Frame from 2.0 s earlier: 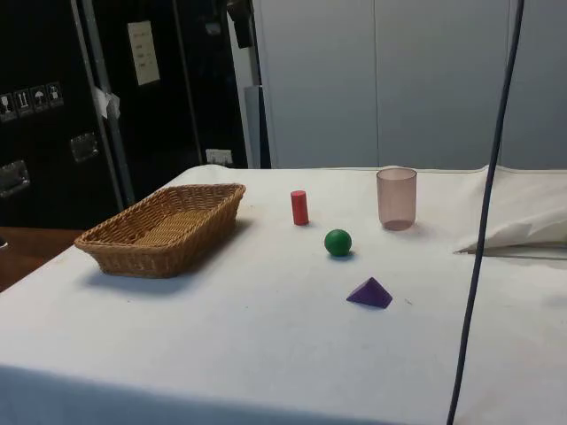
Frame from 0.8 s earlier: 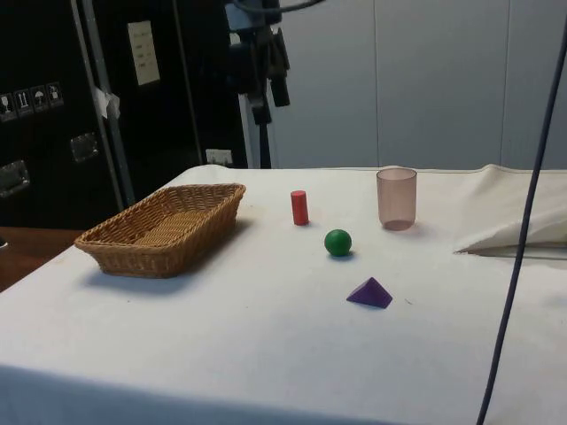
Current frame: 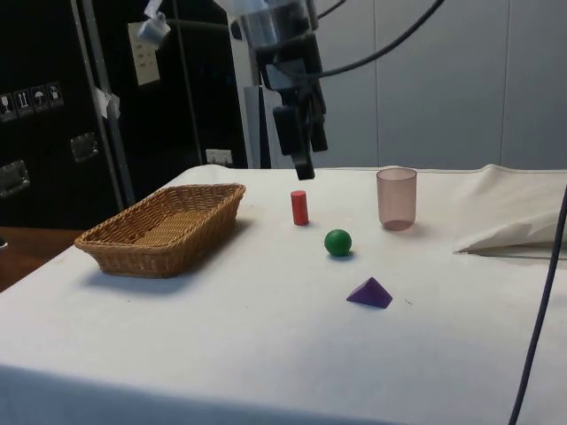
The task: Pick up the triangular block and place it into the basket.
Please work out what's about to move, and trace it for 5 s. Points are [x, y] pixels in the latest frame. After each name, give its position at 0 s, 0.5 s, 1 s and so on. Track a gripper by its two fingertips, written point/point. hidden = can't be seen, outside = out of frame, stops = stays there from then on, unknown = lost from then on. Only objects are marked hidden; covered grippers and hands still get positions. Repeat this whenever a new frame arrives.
purple triangular block: [370, 294] [370, 294] [370, 294] [370, 294] [370, 294] [370, 294] [370, 294] [370, 294] [367, 294] [354, 261] [330, 231]
black robot gripper: [307, 177]/[320, 149] [326, 212]/[340, 180] [335, 237]/[353, 203] [344, 265]/[365, 229] [348, 285]/[373, 249] [349, 298]/[375, 262] [355, 300]/[377, 271] [362, 297]/[375, 282] [360, 296]/[373, 282] [347, 261]/[360, 249] [322, 232]/[336, 221]

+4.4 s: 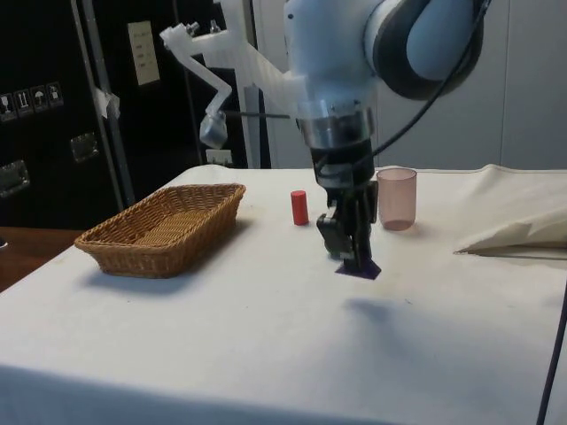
purple triangular block: [359, 267] [335, 237] [311, 208] [284, 185] [258, 163] [232, 147] [214, 151] [195, 154] [185, 165] [186, 185] [186, 205]
black robot gripper: [352, 267]/[365, 255] [327, 238]/[341, 227] [303, 208]/[317, 198] [276, 185]/[291, 177] [247, 163]/[265, 157] [221, 147]/[240, 141] [203, 151]/[222, 145] [185, 155]/[203, 149] [173, 167]/[193, 159] [171, 189]/[193, 179] [169, 212]/[194, 199]

